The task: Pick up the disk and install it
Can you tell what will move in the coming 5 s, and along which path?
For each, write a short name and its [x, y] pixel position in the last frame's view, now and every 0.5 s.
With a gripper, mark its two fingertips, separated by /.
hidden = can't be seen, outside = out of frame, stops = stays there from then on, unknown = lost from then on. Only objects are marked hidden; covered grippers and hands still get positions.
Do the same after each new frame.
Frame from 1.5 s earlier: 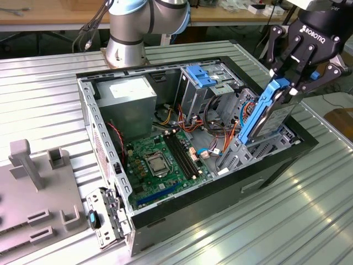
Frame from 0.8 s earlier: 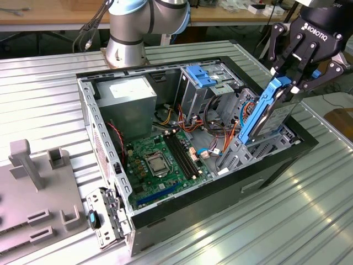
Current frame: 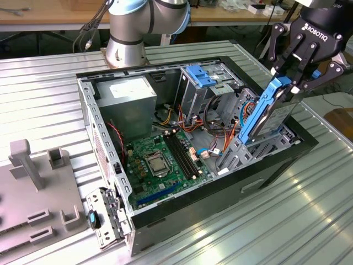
hard disk in blue caddy: [278, 107] [277, 107] [277, 108] [276, 109] [275, 111] [274, 112] [273, 114] [271, 115] [270, 117] [269, 119] [267, 122]
gripper: [274, 89]/[285, 98] [274, 89]/[285, 98] [274, 89]/[285, 98] [273, 91]/[283, 100] [271, 93]/[282, 102] [270, 94]/[281, 104] [269, 96]/[280, 105] [268, 97]/[279, 107] [268, 99]/[278, 108] [267, 100]/[277, 110] [264, 104]/[274, 113]

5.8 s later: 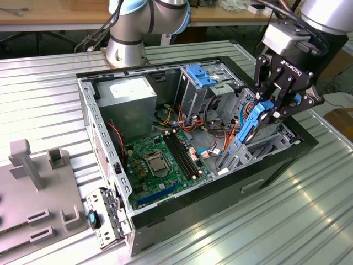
hard disk in blue caddy: [263, 128] [260, 131] [257, 135] [256, 137] [255, 138] [254, 139] [254, 140] [253, 141] [253, 141] [252, 142] [248, 147]
gripper: [260, 111]/[269, 120] [257, 115]/[265, 125] [255, 118]/[263, 128] [253, 121]/[262, 130] [252, 123]/[260, 132] [252, 124]/[260, 133] [252, 124]/[260, 133] [251, 125]/[259, 134] stops

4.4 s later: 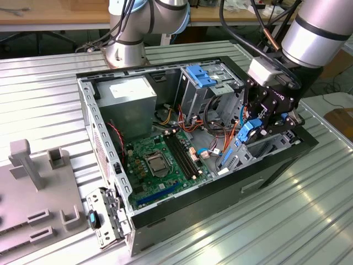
hard disk in blue caddy: [253, 141] [249, 146] [247, 149] stops
gripper: [250, 126]/[258, 136] [250, 126]/[258, 136] [249, 125]/[259, 137] [249, 125]/[259, 137] [252, 129]/[256, 133] [254, 131]/[254, 131] [254, 131]/[254, 131] [254, 131]/[254, 131] [254, 131]/[254, 131] [258, 130]/[259, 130] [264, 128]/[264, 128]

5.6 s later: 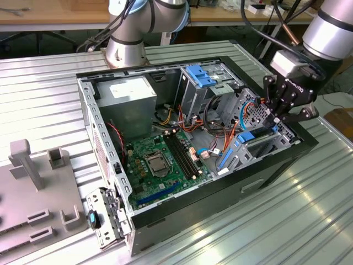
gripper: [270, 124]/[270, 124] [275, 119]/[276, 119] [279, 116]/[279, 116] [280, 115]/[280, 115] [279, 113]/[279, 114] [275, 110]/[275, 110] [274, 109]/[275, 109] [275, 109]/[275, 109] [275, 105]/[275, 105] [270, 98]/[270, 98] [264, 92]/[264, 92]

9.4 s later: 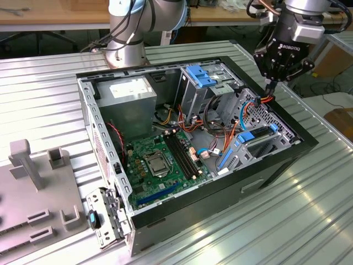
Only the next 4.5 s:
gripper: [269, 91]/[270, 91] [269, 89]/[269, 89] [266, 86]/[266, 86] [264, 84]/[265, 84] [265, 84]/[265, 84] [266, 84]/[266, 84] [269, 86]/[269, 86] [270, 87]/[270, 87] [271, 88]/[271, 88] [273, 89]/[273, 89]

